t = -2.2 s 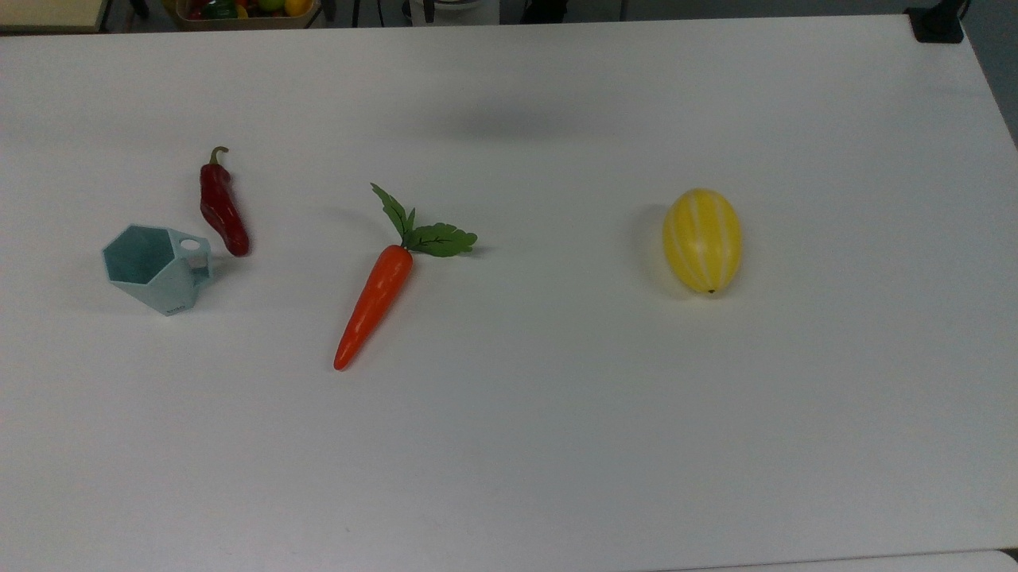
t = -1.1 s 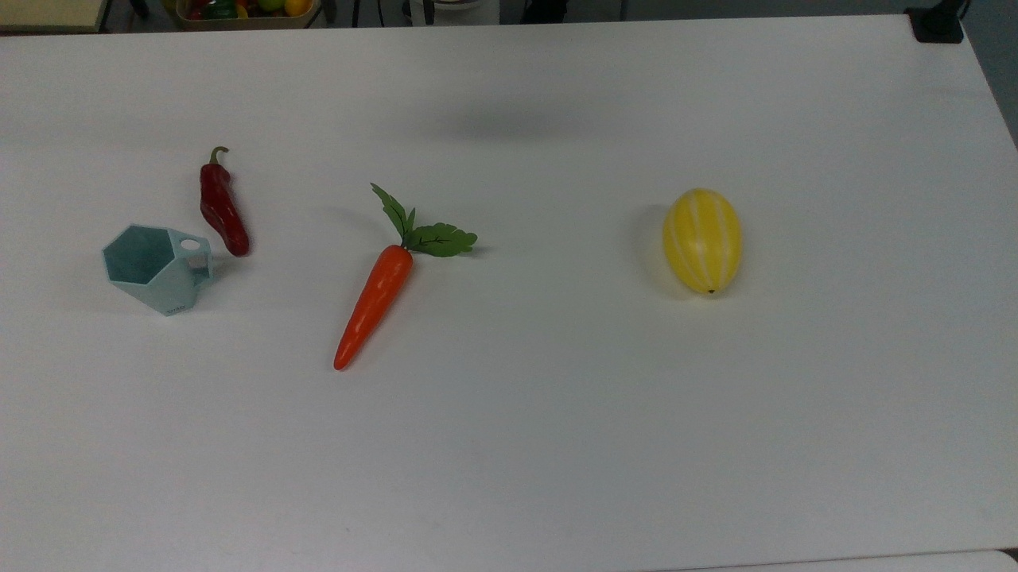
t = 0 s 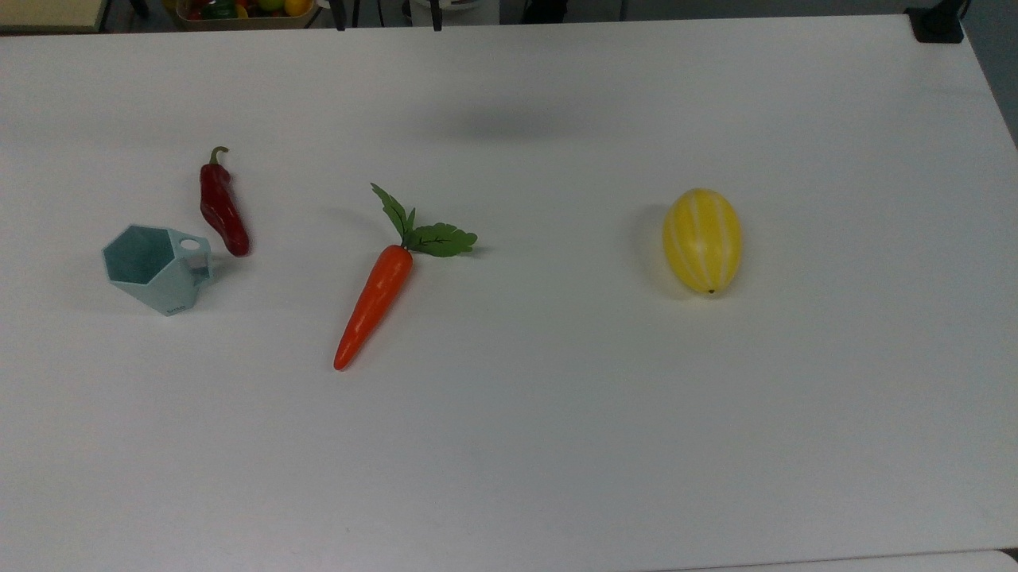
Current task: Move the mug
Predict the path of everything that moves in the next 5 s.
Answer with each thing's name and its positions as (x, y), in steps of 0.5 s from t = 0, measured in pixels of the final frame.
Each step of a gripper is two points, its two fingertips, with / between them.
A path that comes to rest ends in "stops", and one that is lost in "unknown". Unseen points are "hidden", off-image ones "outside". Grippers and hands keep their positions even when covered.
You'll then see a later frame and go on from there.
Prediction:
light blue hexagonal mug: (157, 268) (157, 268) (157, 268) (157, 268) (157, 268) (157, 268) (157, 268) (157, 268) (157, 268) (150, 272) (133, 269)
gripper: (344, 25)/(431, 24) (336, 23)/(414, 44) (267, 87)/(311, 128) (224, 149)/(247, 180) (219, 200)/(238, 232) (204, 216)/(222, 249) (201, 228)/(218, 261) (204, 243)/(223, 276) (202, 252)/(218, 281) (202, 261)/(209, 274) (198, 261)/(205, 274)

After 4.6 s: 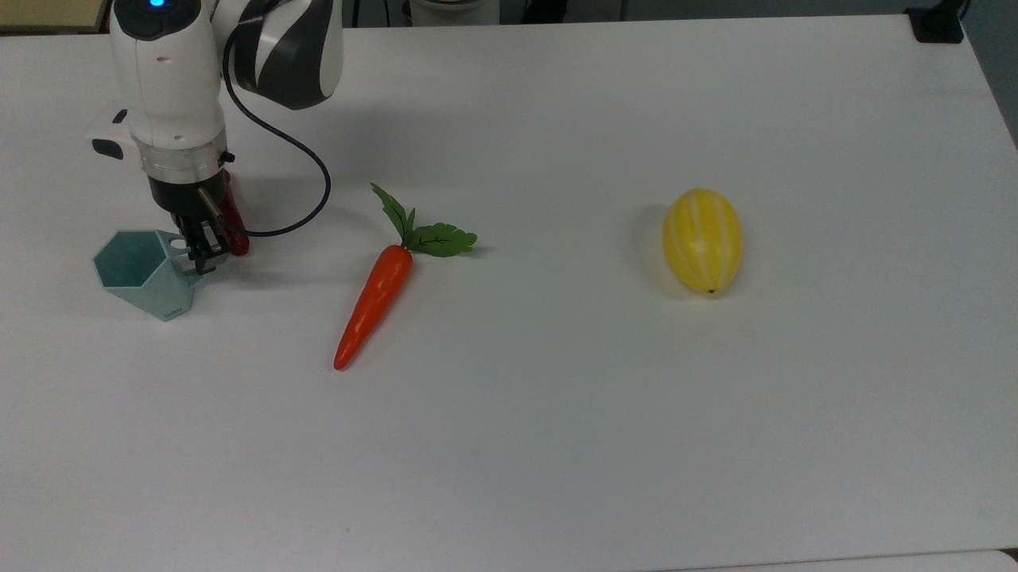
light blue hexagonal mug: (148, 273) (129, 268) (126, 211) (186, 126) (324, 86) (409, 92) (428, 123) (439, 143) stops
gripper: (201, 261)/(209, 274) (190, 259)/(198, 272) (166, 211)/(174, 223) (231, 108)/(245, 118) (349, 57)/(369, 62) (409, 61)/(428, 60) (429, 94)/(446, 92) (432, 122)/(448, 120) (422, 123)/(463, 118) (419, 84)/(488, 76) outside

